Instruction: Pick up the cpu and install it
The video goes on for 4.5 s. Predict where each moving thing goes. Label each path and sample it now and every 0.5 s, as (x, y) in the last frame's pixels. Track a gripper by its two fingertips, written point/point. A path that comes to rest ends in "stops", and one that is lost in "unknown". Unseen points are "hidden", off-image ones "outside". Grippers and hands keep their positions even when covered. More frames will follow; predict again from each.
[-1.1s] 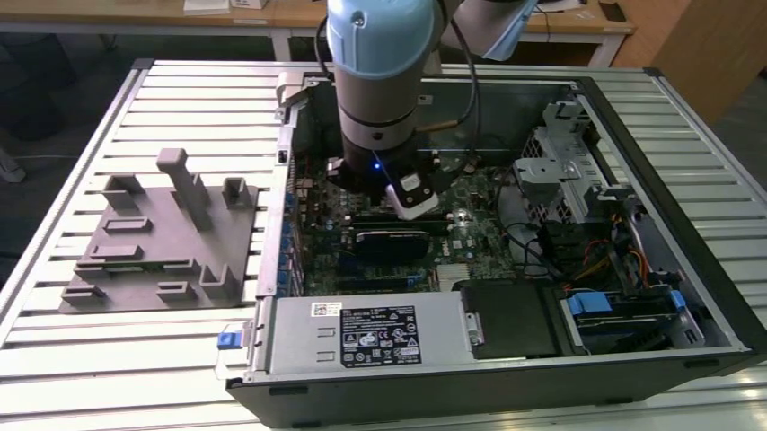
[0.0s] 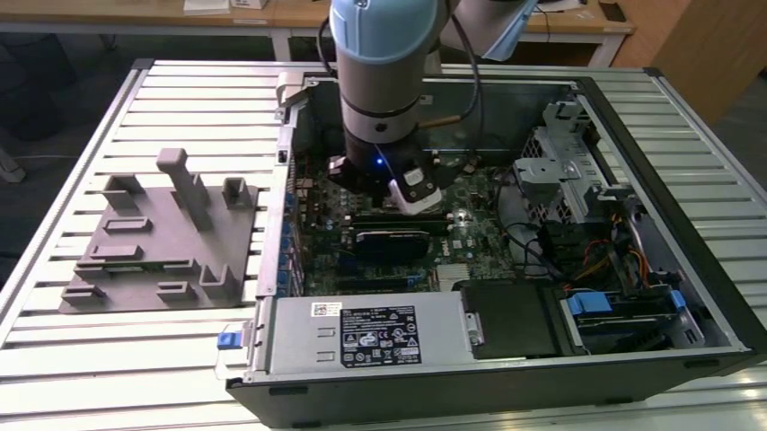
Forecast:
gripper: (378, 207)/(378, 207) (381, 206)/(380, 206) (382, 204)/(382, 204) (386, 201)/(386, 201) (391, 199)/(390, 199) (395, 197)/(395, 197) (400, 196)/(399, 196) (404, 194)/(404, 194) stops

